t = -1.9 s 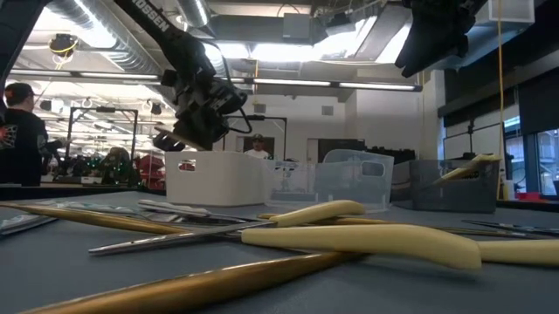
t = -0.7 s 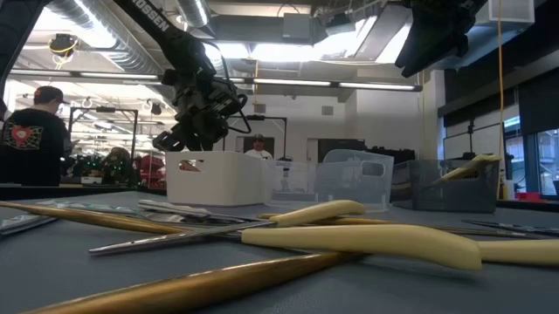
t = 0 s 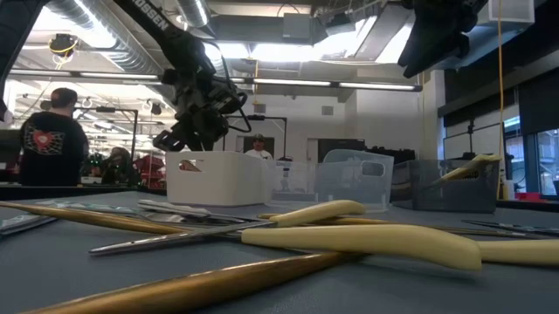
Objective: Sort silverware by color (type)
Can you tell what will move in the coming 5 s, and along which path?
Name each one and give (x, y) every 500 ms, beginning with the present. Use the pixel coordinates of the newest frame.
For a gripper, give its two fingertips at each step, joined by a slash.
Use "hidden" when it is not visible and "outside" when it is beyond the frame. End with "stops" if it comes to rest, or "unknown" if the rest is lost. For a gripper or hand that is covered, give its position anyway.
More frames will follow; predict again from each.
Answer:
robot's left gripper: (202, 158)/(208, 153) (203, 135)/(208, 130) (214, 95)/(216, 91) (234, 59)/(235, 53) (245, 38)/(245, 32) (244, 34)/(244, 28) (244, 36)/(245, 29) (244, 36)/(245, 29) (244, 36)/(245, 30) (244, 35)/(244, 29) (214, 18)/(213, 11)
robot's right gripper: (400, 67)/(406, 77) (410, 58)/(414, 71) (445, 30)/(448, 51) (543, 32)/(539, 61) outside outside outside outside outside outside outside

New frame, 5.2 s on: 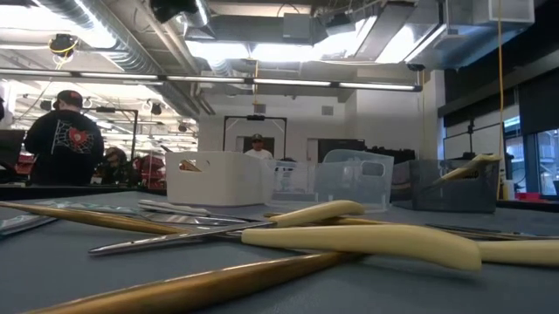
cream-handled knife: hidden hidden (557, 85) (534, 87) (496, 90) (477, 112) (466, 154) (462, 165) (462, 167) (460, 174) (461, 175)
robot's left gripper: (195, 11)/(193, 3) (153, 68)/(150, 61) (153, 86)/(150, 79) (153, 86)/(150, 79) (153, 86)/(150, 80) (153, 87)/(150, 80) (154, 86)/(151, 79) (154, 86)/(151, 79) (154, 86)/(151, 79) (151, 85)/(146, 75) (155, 71)/(141, 52)
robot's right gripper: outside outside outside outside (514, 88)/(517, 90) (479, 115)/(482, 116) (468, 154)/(470, 155) (463, 164)/(465, 164) stops

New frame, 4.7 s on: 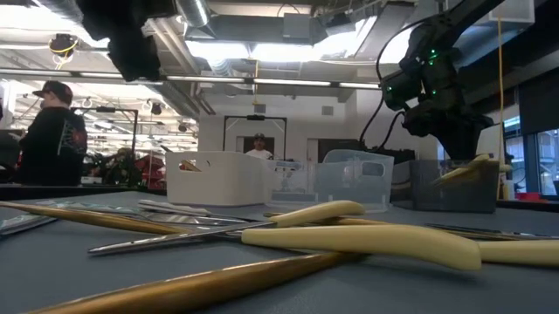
gold knife: (89, 218) (89, 218) (89, 218) (89, 218) (89, 218) (89, 218) (89, 218) (91, 218) (98, 217) (96, 206) (116, 154)
robot's left gripper: (159, 76)/(151, 60) (151, 89)/(133, 69) (108, 182)/(75, 174) (95, 214)/(60, 211) (102, 214)/(68, 213) (101, 215)/(68, 213) (102, 216)/(69, 216) (102, 232)/(75, 235) (94, 234)/(86, 235) (86, 213)/(81, 213) (95, 163)/(90, 162)
robot's right gripper: (458, 164)/(469, 165) (458, 164)/(469, 165) (459, 164)/(469, 165) (459, 164)/(469, 165) (455, 165)/(465, 166) (455, 165)/(465, 166) (455, 164)/(465, 166) (457, 164)/(467, 165) (460, 163)/(470, 164) (459, 153)/(469, 155) (448, 130)/(458, 135)

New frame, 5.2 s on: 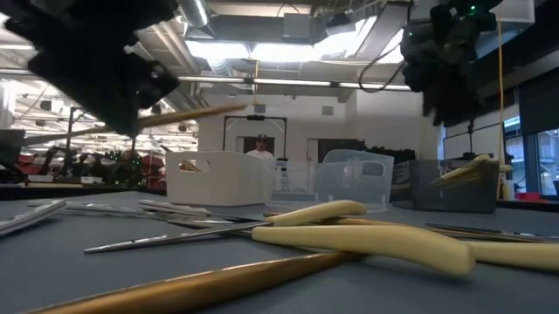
gold knife: (131, 124) (220, 69) (250, 68) (253, 71) (253, 71) (253, 71) (253, 71) (252, 72) (253, 54) (257, 50) (260, 55)
robot's left gripper: (137, 130)/(134, 129) (228, 68)/(226, 68) (250, 75)/(249, 75) (252, 78)/(250, 78) (251, 78)/(250, 78) (251, 78)/(250, 78) (251, 78)/(250, 78) (251, 79)/(249, 79) (251, 78)/(249, 79) (254, 77)/(249, 79) (261, 70)/(258, 71)
robot's right gripper: (423, 115)/(432, 124) (364, 61)/(368, 77) (343, 37)/(345, 56) (307, 50)/(310, 72) (291, 43)/(293, 68) (293, 29)/(295, 57) (291, 32)/(294, 58) (292, 50)/(292, 52) (291, 51)/(291, 52) (287, 49)/(287, 49) (286, 55)/(286, 55)

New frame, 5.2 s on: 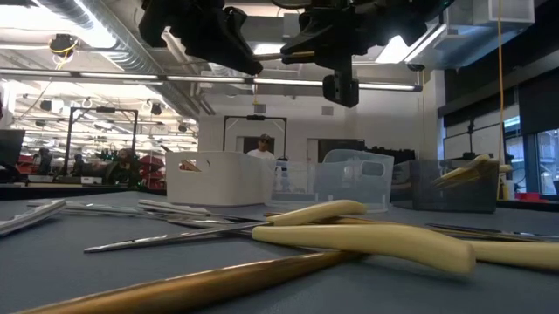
gold knife: (260, 58) (260, 58) (259, 61) (253, 72) (247, 57) (242, 44) (238, 37) (237, 37) (237, 34) (236, 30) (236, 27)
robot's left gripper: (261, 70)/(258, 71) (263, 69)/(256, 71) (254, 40)/(248, 41) outside outside (225, 33)/(235, 18) (236, 36)/(245, 22) (236, 41)/(246, 28) (240, 36)/(243, 32) stops
robot's right gripper: (286, 55)/(286, 55) (286, 56)/(286, 56) (283, 61)/(283, 61) (274, 74)/(274, 74) (264, 60)/(264, 60) (261, 51)/(261, 51) (260, 47)/(260, 47) stops

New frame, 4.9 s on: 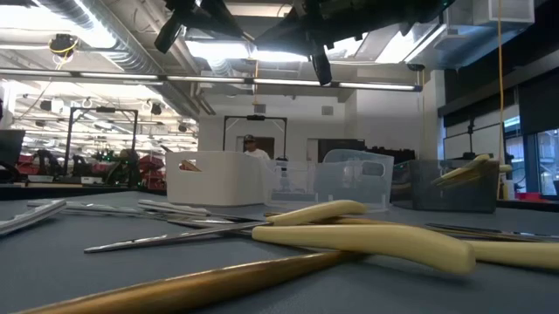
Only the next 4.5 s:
gold knife: (236, 28) (235, 25) (234, 22) (238, 23) (241, 25) (243, 36) (240, 38) (196, 40) (180, 65) (197, 107)
robot's left gripper: (242, 34)/(242, 34) (242, 35)/(245, 30) (243, 32)/(248, 25) (243, 32)/(248, 25) (245, 29)/(246, 26) (243, 31)/(245, 29) (247, 33)/(249, 30) (224, 77)/(225, 75) (201, 108)/(203, 106) (203, 119)/(205, 117)
robot's right gripper: (259, 44)/(259, 44) (258, 42)/(258, 42) (258, 41)/(258, 41) (258, 41)/(258, 41) (258, 42)/(258, 42) (257, 38)/(258, 42) (286, 42)/(288, 51) (303, 47)/(306, 55) (304, 49)/(307, 58) (305, 51)/(308, 59)

